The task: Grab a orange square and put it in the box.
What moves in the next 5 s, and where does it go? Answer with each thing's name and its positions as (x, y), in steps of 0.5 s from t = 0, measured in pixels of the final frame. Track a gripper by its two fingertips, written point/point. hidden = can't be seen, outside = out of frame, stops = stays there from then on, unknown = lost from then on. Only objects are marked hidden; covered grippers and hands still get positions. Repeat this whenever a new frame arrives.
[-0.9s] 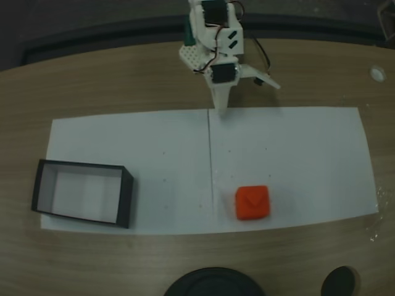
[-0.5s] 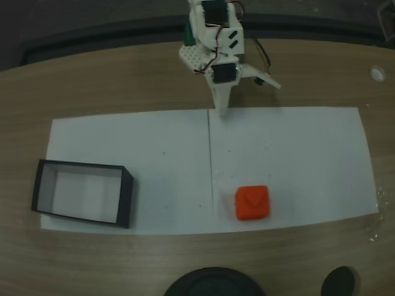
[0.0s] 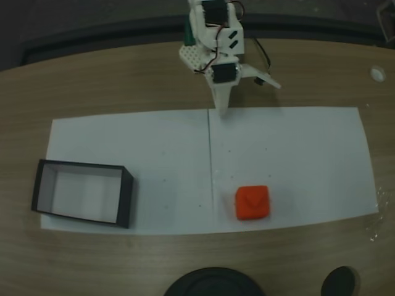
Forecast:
gripper: (227, 125)/(227, 125) (227, 125)/(227, 125) (227, 125)/(227, 125) (227, 125)/(227, 125) (227, 125)/(227, 125) (226, 126)/(226, 126) (234, 119)/(226, 123) (236, 157)/(225, 136) (256, 193)/(239, 160) (260, 207)/(243, 172) (260, 218)/(249, 193)

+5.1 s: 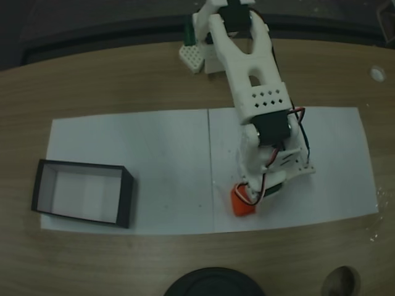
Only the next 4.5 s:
orange cube: (248, 198) (214, 200) (85, 175) (85, 183) (82, 195) (58, 196) stops
gripper: (262, 220)/(254, 204) (226, 226)/(222, 209) (71, 195)/(80, 181) (65, 201)/(74, 187) (72, 203)/(87, 181) (113, 193)/(119, 182) (252, 121)/(252, 121) (233, 76)/(233, 76) (217, 72)/(217, 72) (214, 129)/(214, 129)

